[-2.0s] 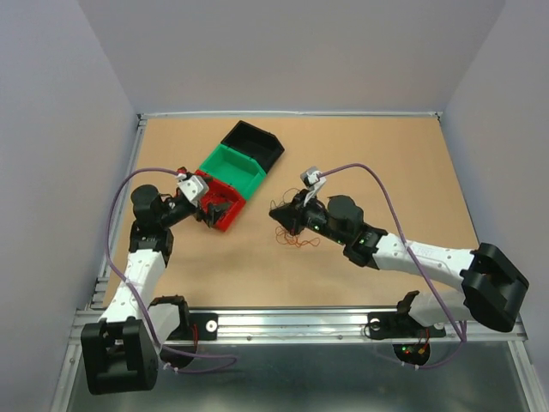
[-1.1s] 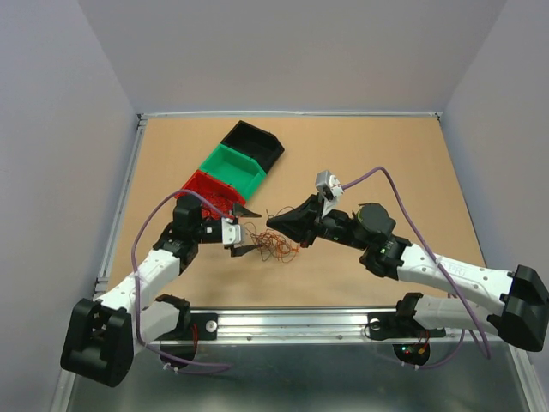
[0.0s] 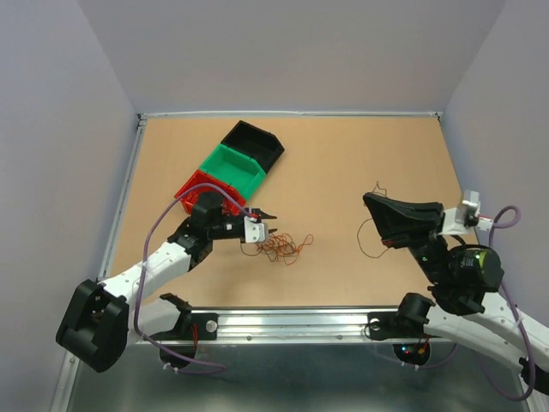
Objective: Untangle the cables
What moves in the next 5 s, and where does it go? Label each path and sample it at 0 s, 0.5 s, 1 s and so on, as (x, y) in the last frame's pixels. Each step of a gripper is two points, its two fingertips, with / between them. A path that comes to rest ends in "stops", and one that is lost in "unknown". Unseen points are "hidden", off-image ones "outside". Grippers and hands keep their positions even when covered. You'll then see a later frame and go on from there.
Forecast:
thin dark cable: (373, 223) (301, 196) (263, 182) (253, 180) (242, 178) (238, 178) stops
thin dark cable: (262, 245) (262, 245) (262, 243) (262, 243) (262, 243) (262, 243) (262, 243) (261, 243) (261, 242) (268, 234) (270, 231)
thin orange cable: (279, 245) (279, 245) (279, 245) (279, 245) (279, 245) (279, 245) (279, 245) (279, 246) (278, 245) (283, 238) (285, 236)
robot's left gripper: (277, 218)/(277, 229) (256, 189)/(267, 213) (191, 159)/(220, 170) (159, 163)/(187, 162) (156, 163)/(184, 161) (162, 160)/(192, 161) (185, 159)/(213, 169) (212, 165)/(235, 183) (230, 172)/(247, 196) (245, 189)/(254, 217) (253, 196)/(260, 223)
robot's right gripper: (362, 195)/(362, 195) (308, 197)/(308, 197) (256, 161)/(256, 161) (228, 138)/(228, 138) (225, 170)/(225, 170) (220, 175)/(234, 167) (244, 166)/(268, 157) (265, 244)/(276, 236) (274, 236)/(274, 236) (284, 218)/(284, 218) (284, 217)/(284, 217)

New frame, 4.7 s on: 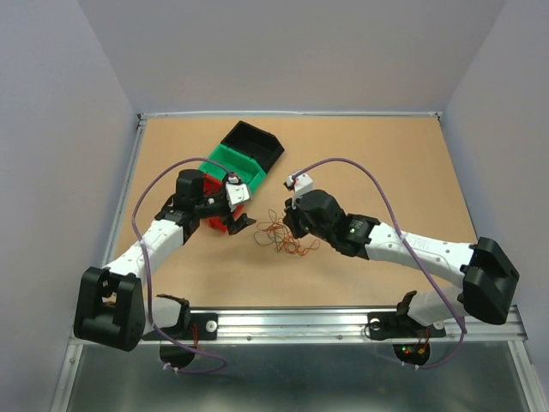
thin dark cable: (271, 230) (269, 233) (270, 234) (271, 234) (272, 235) (272, 233) (271, 231) (271, 232) (272, 233) (270, 226) (266, 212)
thin dark cable: (282, 239) (282, 239) (282, 239) (282, 239) (282, 241) (283, 240) (283, 239) (283, 239) (284, 239) (285, 235) (296, 222)
thin orange cable: (293, 240) (293, 241) (293, 240) (293, 239) (293, 239) (293, 239) (293, 239) (294, 239) (294, 239) (294, 236) (305, 227)
thin orange cable: (285, 235) (285, 236) (285, 234) (286, 233) (286, 233) (286, 233) (286, 233) (286, 233) (287, 232) (286, 227) (296, 213)
robot's left gripper: (248, 193)/(256, 220) (256, 200)/(260, 220) (264, 212)/(265, 227) (268, 221)/(268, 234) (269, 221)/(269, 236) (269, 219)/(268, 240) (269, 208)/(270, 233) (270, 215)/(271, 232) (272, 222)/(273, 234) (271, 216)/(271, 216) (252, 197)/(252, 197)
robot's right gripper: (284, 218)/(284, 218) (287, 219)/(287, 219) (287, 214)/(287, 214) (286, 214)/(286, 214) (285, 214)/(285, 214) (286, 214)/(286, 214) (287, 212)/(287, 212) (288, 212)/(288, 212) (288, 211)/(288, 211) (289, 210)/(289, 210) (315, 202)/(315, 202)

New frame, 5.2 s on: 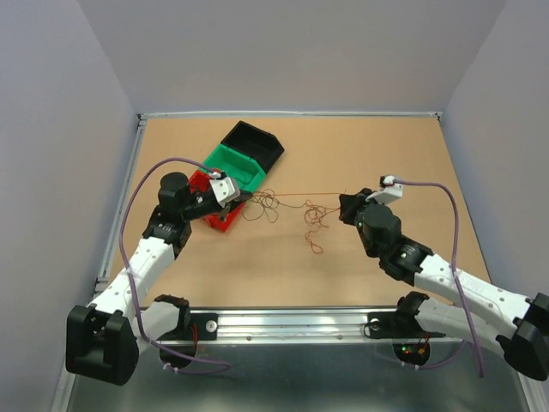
thin dark cable: (264, 204) (254, 188) (219, 175) (201, 168) (216, 150) (226, 160) (229, 171) stops
thin dark cable: (307, 213) (342, 222) (370, 227) (369, 229) (365, 227) (363, 228) (361, 228) (307, 234) (289, 239) (283, 243) (277, 247)
thin orange cable: (316, 221) (358, 226) (382, 231) (377, 233) (372, 230) (371, 230) (368, 229) (317, 236) (301, 240) (297, 242) (292, 244)
thin orange cable: (307, 203) (335, 194) (370, 201) (381, 212) (374, 212) (373, 212) (367, 212) (315, 227) (298, 235) (293, 241) (288, 246)
robot's left gripper: (250, 193)/(250, 193) (232, 178)/(232, 178) (208, 166)/(208, 166) (190, 159)/(190, 159) (201, 138)/(201, 138) (219, 145)/(219, 145) (212, 152)/(224, 160) (254, 164)/(266, 188) (274, 193)/(278, 221) (283, 210)/(281, 236) (285, 225)/(285, 225)
robot's right gripper: (344, 194)/(344, 194) (401, 189)/(401, 189) (403, 193)/(403, 193) (402, 194)/(402, 194) (398, 194)/(398, 194) (396, 194)/(396, 194) (389, 194)/(389, 194) (316, 207)/(316, 207) (293, 223)/(293, 223) (289, 224)/(289, 224) (286, 224)/(286, 224)

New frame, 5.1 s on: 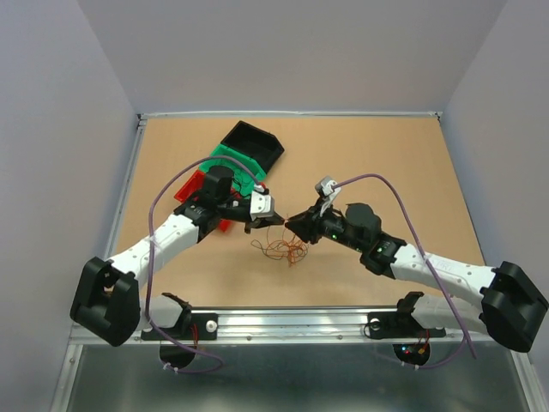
thin orange cable: (292, 245) (281, 208) (260, 163) (273, 161) (269, 157) (260, 135) (257, 128) (259, 134) (247, 136) (251, 144) (260, 151)
robot's left gripper: (285, 222)/(285, 222) (284, 162)/(284, 162) (248, 92)/(248, 92) (248, 85)/(248, 85) (240, 96)/(240, 96) (234, 67)/(234, 67) (242, 69)/(242, 69) (241, 82)/(241, 82) (217, 100)/(217, 100) (222, 110)/(222, 110) (254, 126)/(254, 126)
robot's right gripper: (283, 225)/(287, 221) (270, 237)/(279, 228) (274, 224)/(276, 223) (287, 212)/(289, 211) (294, 208)/(294, 208) (288, 177)/(288, 177) (270, 166)/(270, 166) (266, 158)/(266, 158) (261, 154)/(270, 155) (271, 155)/(272, 155) (276, 157)/(283, 157)

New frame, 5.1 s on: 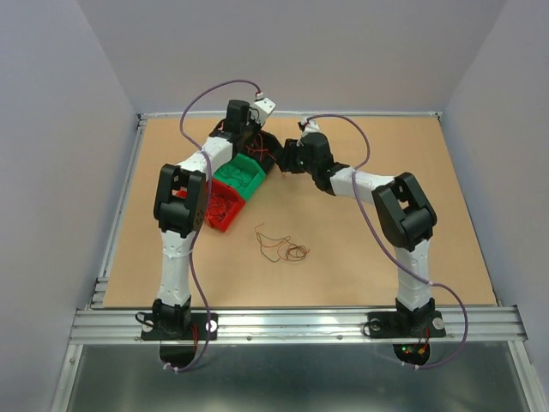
black bin: (253, 146) (252, 148) (252, 148) (252, 148) (253, 149) (254, 151) (258, 155) stops
thin orange cable: (262, 152) (260, 153) (258, 150) (249, 144) (248, 145) (247, 146) (254, 151) stops
robot's left gripper: (250, 133)/(250, 133) (243, 143)/(243, 143) (237, 126)/(246, 134) (213, 130)/(229, 138) (209, 129)/(226, 136) (216, 139)/(231, 145) (224, 139)/(240, 147) (217, 138)/(237, 148) (249, 186)/(261, 209) (268, 216)/(271, 240) (271, 232)/(271, 232)
robot's right gripper: (276, 161)/(287, 161) (281, 175)/(286, 174) (283, 173)/(283, 173) (261, 141)/(261, 141) (250, 150)/(250, 150) (250, 157)/(250, 157) (255, 160)/(256, 160) (249, 142)/(259, 138) (281, 189)/(298, 183) (306, 215)/(324, 210) (305, 221)/(317, 215)

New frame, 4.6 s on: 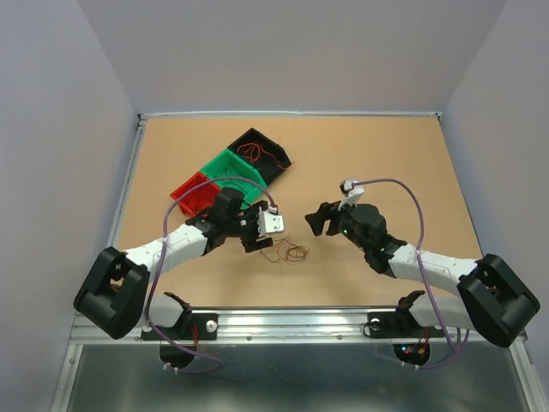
thin dark cable: (281, 247) (279, 240) (277, 237) (276, 235) (277, 234) (283, 227) (289, 220) (293, 207) (303, 201) (307, 203) (278, 229)
thin orange cable: (289, 249) (287, 242) (285, 237) (285, 234) (291, 233) (314, 224) (337, 215) (374, 198) (406, 182) (431, 170) hidden
robot's left gripper: (268, 220)/(270, 243) (271, 231)/(271, 231) (271, 222)/(271, 222) (271, 223)/(271, 223) (270, 221)/(270, 221) (265, 217)/(265, 217) (263, 213)/(263, 213) (256, 204)/(256, 204) (259, 202)/(259, 202) (262, 203)/(262, 203) (257, 205)/(257, 205)
robot's right gripper: (305, 214)/(324, 208) (302, 226)/(314, 218) (283, 253)/(292, 239) (271, 245)/(281, 232) (278, 236)/(278, 236) (296, 234)/(296, 234) (365, 210)/(365, 210) (388, 191)/(388, 191) (446, 176)/(446, 176) (489, 149)/(489, 149) outside

